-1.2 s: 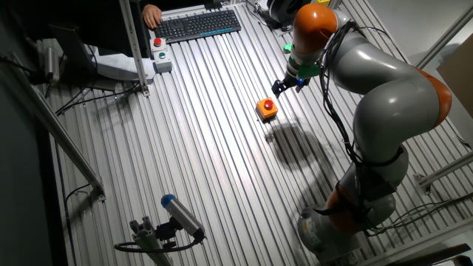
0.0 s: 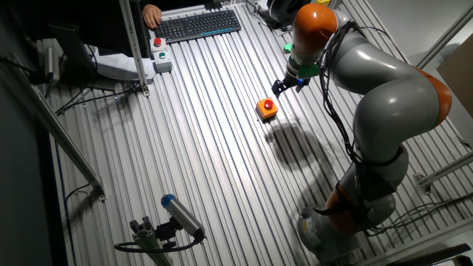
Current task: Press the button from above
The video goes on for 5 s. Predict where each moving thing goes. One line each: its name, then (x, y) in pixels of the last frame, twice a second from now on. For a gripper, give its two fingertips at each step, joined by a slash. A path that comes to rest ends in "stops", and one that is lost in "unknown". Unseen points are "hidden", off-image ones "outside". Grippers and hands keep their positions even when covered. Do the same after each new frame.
gripper: (276, 96)/(295, 91) (279, 96)/(292, 92) (282, 95)/(287, 94) (283, 94)/(283, 94) (279, 95)/(279, 95) (273, 93)/(273, 93) (273, 95)/(273, 95) stops

